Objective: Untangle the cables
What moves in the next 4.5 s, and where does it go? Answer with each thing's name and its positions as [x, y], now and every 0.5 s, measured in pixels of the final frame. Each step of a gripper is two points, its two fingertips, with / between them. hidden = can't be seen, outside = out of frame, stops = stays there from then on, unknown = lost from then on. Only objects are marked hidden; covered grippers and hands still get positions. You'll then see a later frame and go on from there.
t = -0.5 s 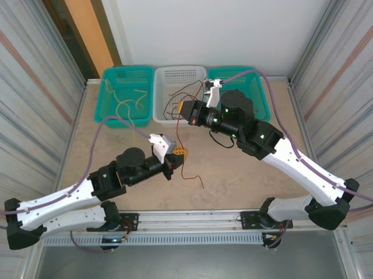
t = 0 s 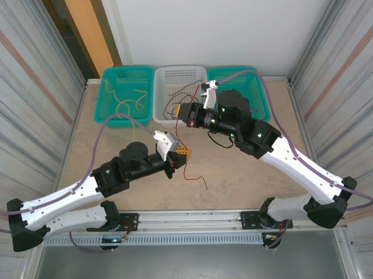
thin red cable: [181, 139] [203, 109] [225, 78] [234, 70] [235, 88] [225, 101] stops
robot's left gripper: [191, 152]/[191, 153] [170, 141]/[184, 158] [155, 146]/[172, 158] [147, 147]/[166, 151] [148, 147]/[166, 150] [145, 148]/[163, 150] [129, 137]/[152, 137] [101, 132]/[125, 128] [92, 142]/[113, 136] [98, 136]/[118, 131]
robot's right gripper: [177, 108]/[177, 108] [194, 91]/[195, 91] [239, 50]/[240, 50] [257, 27]/[257, 27] [252, 53]/[252, 54] [244, 62]/[256, 71] [233, 99]/[253, 102] [248, 137]/[270, 143] [264, 136]/[285, 145] [251, 136]/[271, 138]

